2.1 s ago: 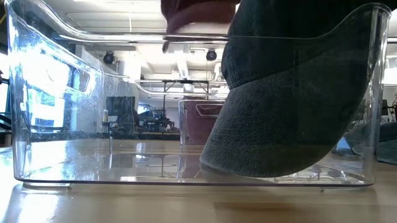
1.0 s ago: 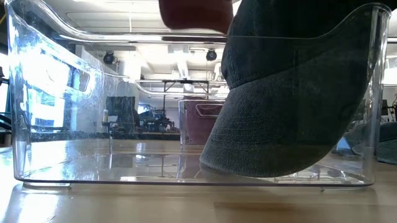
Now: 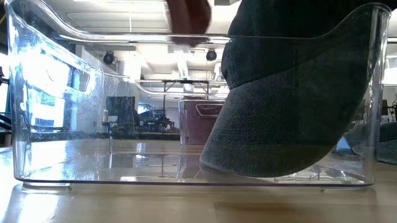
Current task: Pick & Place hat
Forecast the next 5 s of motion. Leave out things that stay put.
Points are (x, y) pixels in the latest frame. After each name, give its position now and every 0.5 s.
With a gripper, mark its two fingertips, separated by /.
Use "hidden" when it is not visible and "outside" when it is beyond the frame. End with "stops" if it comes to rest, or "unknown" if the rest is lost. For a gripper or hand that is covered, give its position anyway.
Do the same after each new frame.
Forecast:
maroon baseball cap: (189, 14) (190, 15) (191, 15) (191, 17) (193, 21) (201, 38) (208, 64) (212, 92) (212, 105) stops
robot's left gripper: outside outside outside outside outside outside (145, 31)/(145, 24) (147, 30)/(146, 24) (151, 28)/(150, 22) (173, 35)/(174, 28) (188, 67)/(189, 67)
robot's right gripper: outside outside outside outside outside outside (206, 34)/(206, 34) (203, 70)/(203, 70) (206, 83)/(206, 83) (213, 62)/(216, 64) (226, 85)/(227, 86)

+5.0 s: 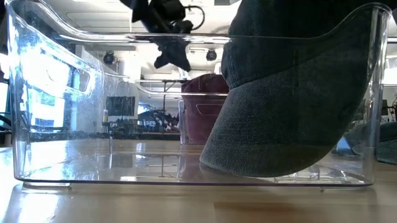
maroon baseball cap: (210, 107) (208, 116) stops
dark gray baseball cap: (381, 142) (381, 142) (381, 142) (381, 142) (381, 142) (371, 133) (355, 119) (338, 105) (325, 112) (323, 115) (327, 119)
robot's left gripper: (188, 67)/(189, 67) (187, 88)/(187, 88) (184, 63)/(184, 63) (198, 41)/(198, 41) (197, 40)/(197, 40) (197, 41)/(197, 40) (197, 41)/(197, 40) (197, 40)/(197, 40) (197, 40)/(197, 40) (197, 35)/(197, 35) (199, 37)/(199, 37)
robot's right gripper: (226, 85)/(227, 86) (228, 98)/(228, 98) (258, 56)/(259, 56) (346, 45)/(346, 56) (385, 141)/(393, 142) outside (354, 107)/(354, 107) (310, 59)/(310, 59) (291, 110)/(292, 112) (289, 105)/(294, 114) (288, 162)/(289, 162)

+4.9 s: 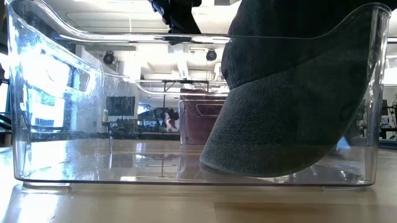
dark gray baseball cap: (326, 118) (332, 124) (332, 124) (332, 124) (332, 124) (332, 124) (332, 124) (332, 115) (332, 102) hidden (237, 18)
robot's left gripper: (199, 37)/(199, 37) (198, 37)/(198, 37) (195, 39)/(195, 39) (196, 39)/(196, 38) (196, 38)/(196, 38) (196, 38)/(196, 38) (196, 39)/(196, 38) (196, 39)/(196, 39) (191, 29)/(191, 29) (170, 22)/(170, 22) outside
robot's right gripper: (289, 153)/(290, 154) (287, 127)/(287, 127) (310, 144)/(310, 144) (300, 132)/(300, 132) (313, 156)/(313, 156) (330, 103)/(324, 109) (330, 154)/(311, 146) (323, 158)/(321, 157) (288, 55)/(288, 55) outside outside

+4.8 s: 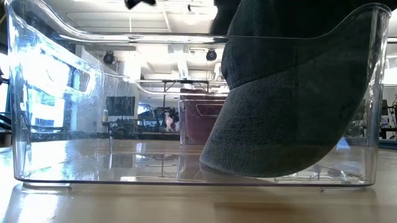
dark gray baseball cap: (248, 19) (220, 18) (204, 26) (168, 31) (194, 50) (228, 68) (227, 69) (225, 71) (223, 74) (237, 74) (263, 76)
dark gray baseball cap: (293, 77) (293, 77) (293, 77) (293, 77) (293, 77) (293, 77) (293, 77) (293, 77) (294, 77) (304, 78) (323, 81)
clear plastic bin: (196, 104) (196, 104) (196, 104) (196, 104) (196, 104) (196, 104) (196, 104) (196, 104) (200, 104) (216, 105) (243, 108)
robot's left gripper: (156, 4)/(156, 4) outside outside outside outside outside outside (167, 31)/(167, 30) (211, 21)/(212, 21) outside (271, 12)/(272, 11)

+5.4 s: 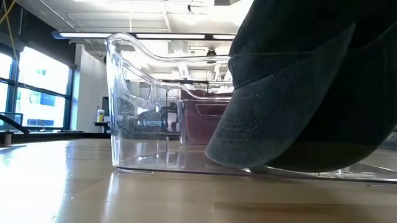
dark gray baseball cap: (284, 77) (274, 77) (264, 77) (258, 77) (259, 76) (259, 76) (264, 76) (265, 76) stops
dark gray baseball cap: (338, 82) (330, 82) (321, 81) (317, 80) (318, 80) (319, 79) (324, 79) stops
clear plastic bin: (264, 110) (254, 109) (244, 108) (238, 107) (236, 107) (234, 107) (236, 105) (238, 106) (243, 107) stops
robot's left gripper: outside (155, 53)/(155, 53) (95, 70)/(95, 70) (44, 51)/(44, 51) (146, 75)/(146, 75) (153, 82)/(153, 82) (139, 56)/(139, 56) (91, 53)/(91, 53) (103, 57)/(103, 57) outside outside
robot's right gripper: outside (353, 70)/(353, 70) (328, 111)/(328, 111) (318, 104)/(318, 104) (313, 102)/(313, 102) (318, 98)/(318, 98) (321, 82)/(321, 82) (329, 77)/(329, 77) (334, 72)/(334, 72) outside (324, 1)/(324, 1)

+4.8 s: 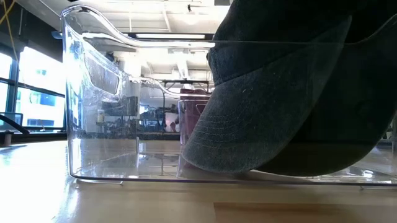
robot's left gripper: outside outside outside outside (85, 3)/(85, 3) outside (69, 13)/(69, 13) (89, 31)/(89, 31) (101, 66)/(101, 66) (100, 78)/(100, 78) (104, 61)/(104, 61)
robot's right gripper: outside (314, 28)/(314, 28) (305, 60)/(305, 60) (300, 66)/(300, 66) stops

